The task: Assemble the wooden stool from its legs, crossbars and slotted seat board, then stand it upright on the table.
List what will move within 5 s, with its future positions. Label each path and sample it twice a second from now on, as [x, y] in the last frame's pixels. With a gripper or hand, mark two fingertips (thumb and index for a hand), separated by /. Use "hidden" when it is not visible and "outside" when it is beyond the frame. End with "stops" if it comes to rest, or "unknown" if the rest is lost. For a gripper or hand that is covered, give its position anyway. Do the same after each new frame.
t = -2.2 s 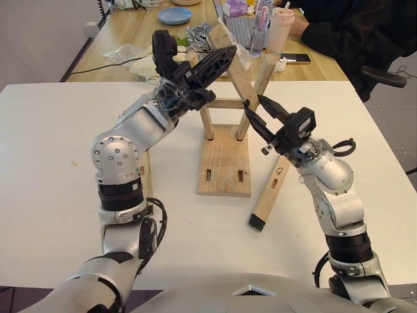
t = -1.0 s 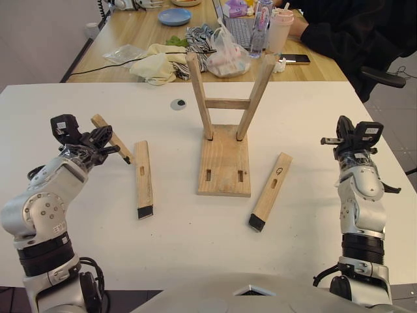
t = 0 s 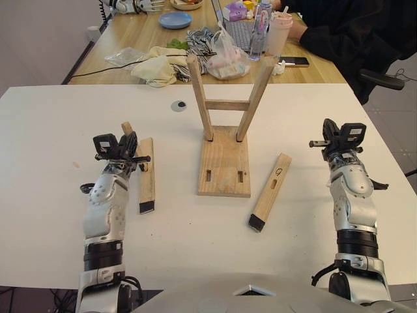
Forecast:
short wooden crossbar: [134, 146] [136, 112] [158, 51] [165, 50] [138, 114] [125, 152] [133, 150] [137, 149] [139, 150] [143, 151] [114, 70]
wooden leg with black tip: [147, 175] [147, 174] [147, 174] [147, 174] [147, 174] [147, 174] [146, 171] [147, 169] [148, 169] [149, 169] [140, 86]
left gripper: [135, 132]/[128, 135] [136, 93]/[129, 97] [152, 18]/[147, 27] [166, 33]/[156, 41] [138, 102]/[130, 107] [125, 142]/[118, 146] [135, 142]/[127, 145] [150, 155]/[139, 156] [155, 170]/[143, 169] [153, 181]/[139, 177] [141, 119]/[126, 114]
right gripper: [325, 119]/[330, 119] [306, 84]/[311, 84] [164, 104]/[169, 100] [188, 87]/[193, 83] [239, 88]/[244, 86] [269, 89]/[275, 88] [268, 91]/[273, 91] [268, 95]/[272, 94] [269, 98]/[273, 97] [269, 99]/[274, 98] [284, 66]/[290, 64]
human hand on the left: [280, 22]/[275, 24] [278, 18]/[273, 20] [279, 18]/[274, 21] [279, 18]/[274, 21] [279, 18]/[274, 21] [279, 18]/[274, 21] [276, 11]/[271, 12] [276, 8]/[271, 9] [276, 7]/[270, 7] [276, 7]/[270, 7] outside
human hand on the right: [286, 24]/[280, 29] [285, 20]/[278, 25] [285, 21]/[279, 26] [285, 21]/[279, 26] [285, 21]/[279, 26] [285, 22]/[279, 27] outside outside outside [343, 0]/[337, 0] [309, 13]/[303, 16]

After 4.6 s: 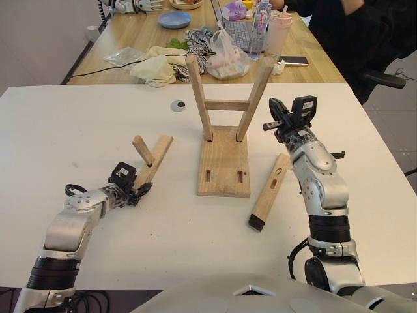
short wooden crossbar: [143, 151] [106, 50] [134, 24] [171, 43] [185, 57] [214, 75] [253, 96] [242, 116] [237, 130] [233, 138] [232, 139]
wooden leg with black tip: [149, 170] [138, 65] [191, 45] [234, 64] [241, 72] [262, 88] [291, 110] [276, 127] [271, 136] [269, 139] [268, 141]
left gripper: [152, 183]/[139, 179] [138, 103]/[122, 98] [178, 97]/[161, 88] [214, 118]/[198, 108] [225, 126]/[209, 116] [223, 146]/[210, 138] [212, 176]/[203, 168] [205, 182]/[198, 175] [208, 178]/[201, 173] [214, 179]/[208, 174] [207, 186]/[202, 184]
right gripper: [269, 99]/[274, 98] [288, 57]/[294, 55] [277, 28]/[272, 40] [264, 15]/[252, 36] [262, 7]/[252, 27] [280, 25]/[273, 39] [313, 61]/[309, 65] [292, 87]/[293, 85] [280, 102]/[283, 96] [273, 112]/[275, 101] [269, 117]/[273, 104]
human hand on the right: [343, 0]/[337, 0] [301, 16]/[294, 20] outside outside outside outside [285, 23]/[278, 27] [285, 23]/[279, 28] [285, 24]/[278, 28] [283, 27]/[277, 31] [283, 20]/[280, 20]

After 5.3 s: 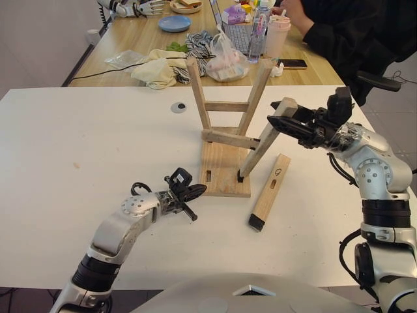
short wooden crossbar: [231, 139] [228, 149] [226, 158] stops
wooden leg with black tip: [267, 140] [265, 148] [264, 154] [265, 153] stops
wooden leg marked 9: [271, 191] [271, 191] [271, 191] [271, 191] [271, 190] [272, 185] [277, 178] [282, 171] [288, 167] [300, 167] [316, 150]
left gripper: [207, 187]/[202, 185] [209, 187]/[204, 185] [211, 188]/[207, 185] [199, 182]/[194, 179] [184, 165]/[179, 164] [190, 155]/[183, 155] [175, 148]/[166, 148] [161, 141]/[149, 142] [155, 133]/[143, 135] [160, 122]/[148, 125] [151, 94]/[139, 99]
right gripper: [267, 117]/[271, 104] [263, 135]/[266, 119] [261, 158]/[263, 139] [267, 178]/[276, 161] [267, 178]/[284, 161] [264, 187]/[279, 169] [268, 178]/[288, 168] [272, 169]/[296, 167] [277, 165]/[303, 164] [290, 170]/[313, 162] [311, 159]/[327, 151]
human hand on the right: [282, 7]/[285, 0] [291, 4]/[293, 0] [300, 1]/[302, 0] [302, 0]/[304, 0] [298, 1]/[300, 0] [296, 2]/[299, 0] [297, 1]/[299, 0] [297, 0]/[299, 0] [294, 9]/[293, 10] [286, 27]/[280, 32] [286, 30]/[280, 35]

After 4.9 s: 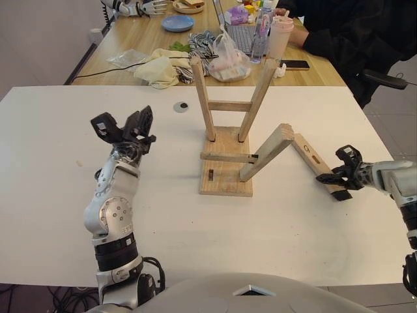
wooden leg marked 9: [321, 166] [299, 83] [275, 20] [242, 40] [217, 41] [161, 56] [169, 124] [178, 135] [186, 146] [191, 149] [197, 146]
left gripper: [150, 106]/[139, 111] [157, 47]/[137, 49] [167, 0]/[140, 0] [190, 0]/[164, 0] [172, 0]/[149, 0] [109, 29]/[93, 29] [155, 92]/[146, 91] [171, 117]/[167, 108] [188, 143]/[188, 125] [196, 149]/[196, 130] [203, 147]/[202, 128]
right gripper: [316, 178]/[332, 170] [291, 83]/[304, 76] [269, 19]/[279, 10] [257, 83]/[264, 58] [259, 97]/[261, 70] [268, 128]/[260, 104] [264, 147]/[260, 127] [263, 147]/[260, 128] [263, 148]/[259, 128] [263, 148]/[261, 128] [265, 145]/[265, 125]
five-fingered robot hand: [164, 13]/[167, 8] outside outside outside outside [158, 4]/[161, 0] [158, 5]/[161, 1] [159, 8]/[163, 4] [161, 12]/[164, 7] [164, 13]/[167, 8] [166, 13]/[169, 8]
human hand on the left: [281, 13]/[275, 13] outside outside [279, 3]/[274, 3] [279, 3]/[273, 3] [278, 3]/[272, 3] [278, 4]/[272, 4] [278, 8]/[272, 8] [279, 12]/[272, 12] [280, 14]/[272, 14] [282, 14]/[276, 14]
human hand on the right: [286, 30]/[280, 35] outside outside [284, 21]/[278, 25] [284, 21]/[277, 25] [283, 20]/[276, 24] [284, 19]/[277, 22] [285, 18]/[279, 19] [285, 17]/[281, 15] [349, 85]/[347, 88] [347, 80]/[347, 85]

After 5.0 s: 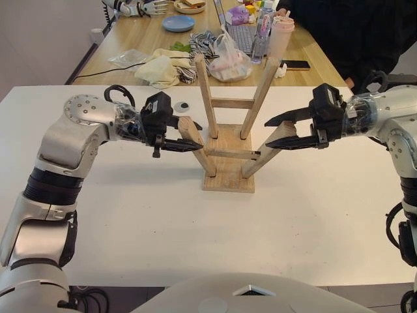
short wooden crossbar: [231, 153] [227, 140] [224, 140] [218, 140] [218, 140] [218, 140] [218, 140] [217, 140] [218, 140] [213, 147] [200, 146]
wooden leg with black tip: [269, 150] [265, 135] [261, 138] [251, 139] [251, 139] [251, 139] [251, 139] [250, 139] [251, 141] [242, 154] [213, 162]
wooden leg marked 9: [197, 146] [193, 132] [190, 130] [184, 128] [184, 128] [184, 128] [184, 128] [184, 125] [184, 124] [183, 126] [184, 118]
slotted seat board with two attached legs: [231, 138] [228, 127] [228, 127] [224, 128] [224, 128] [224, 128] [224, 128] [226, 127] [228, 127] [233, 135] [240, 144]
left gripper: [203, 147]/[202, 128] [203, 164]/[197, 145] [147, 108]/[133, 88] [197, 113]/[188, 106] [202, 124]/[192, 116] [206, 134]/[196, 126] [210, 145]/[201, 136] [174, 58]/[159, 55] [147, 57]/[136, 58] [168, 100]/[161, 102] [183, 103]/[177, 103]
right gripper: [265, 145]/[265, 125] [250, 140]/[250, 114] [244, 140]/[246, 121] [233, 138]/[237, 121] [233, 137]/[236, 120] [233, 137]/[236, 120] [233, 137]/[236, 120] [233, 147]/[235, 125] [255, 116]/[253, 94] [245, 127]/[245, 114] [216, 155]/[218, 149]
five-fingered robot hand: [166, 13]/[169, 8] [157, 5]/[160, 0] [161, 5]/[164, 1] [157, 10]/[160, 5] [157, 10]/[160, 5] [157, 9]/[160, 5] [157, 9]/[160, 5] outside [157, 5]/[160, 0] stops
human hand on the left: [282, 14]/[276, 14] [280, 5]/[274, 5] [281, 6]/[276, 6] [275, 9]/[268, 8] [276, 9]/[269, 8] [276, 9]/[269, 8] [277, 8]/[269, 7] [278, 7]/[271, 6] [284, 6]/[276, 5] stops
human hand on the right: [347, 80]/[347, 85] outside outside [339, 74]/[339, 80] [341, 77]/[342, 83] [342, 80]/[345, 87] [343, 83]/[347, 91] [343, 83]/[349, 91] outside [347, 84]/[353, 92] [346, 83]/[352, 92]

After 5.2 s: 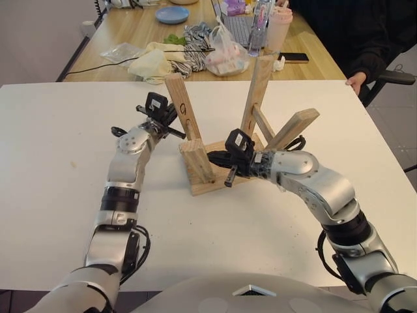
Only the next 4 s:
short wooden crossbar: [194, 142] [194, 142] [194, 141] [187, 150] [179, 159] [176, 158] [175, 156] [183, 135] [198, 122]
wooden leg with black tip: [197, 161] [198, 161] [200, 159] [184, 170] [169, 182] [163, 182] [162, 178] [174, 130] [191, 110]
wooden leg marked 9: [184, 112] [186, 113] [185, 112] [182, 120] [179, 128] [176, 127] [174, 126] [188, 129] [203, 132]
slotted seat board with two attached legs: [243, 146] [243, 147] [244, 145] [239, 156] [234, 167] [230, 167] [228, 165] [231, 163] [234, 159]
left gripper: [184, 104]/[177, 102] [189, 186]/[183, 182] [197, 175]/[190, 164] [185, 185]/[180, 173] [174, 195]/[170, 183] [175, 201]/[172, 187] [187, 200]/[181, 186] [194, 170]/[186, 165] [201, 143]/[193, 139]
right gripper: [207, 158]/[208, 153] [263, 197]/[265, 188] [257, 168]/[269, 157] [253, 184]/[263, 173] [250, 201]/[257, 189] [245, 202]/[252, 190] [243, 199]/[251, 187] [252, 181]/[260, 173] [258, 167]/[258, 173]
human hand on the left: [282, 5]/[276, 4] [282, 12]/[276, 11] [283, 8]/[274, 7] [294, 15]/[286, 14] [305, 21]/[298, 21] [309, 9]/[303, 8] outside outside outside
human hand on the right: [345, 83]/[351, 91] [344, 87]/[351, 95] [345, 84]/[352, 91] [346, 85]/[354, 94] [347, 85]/[357, 97] [337, 71]/[338, 73] [331, 66]/[326, 63] stops

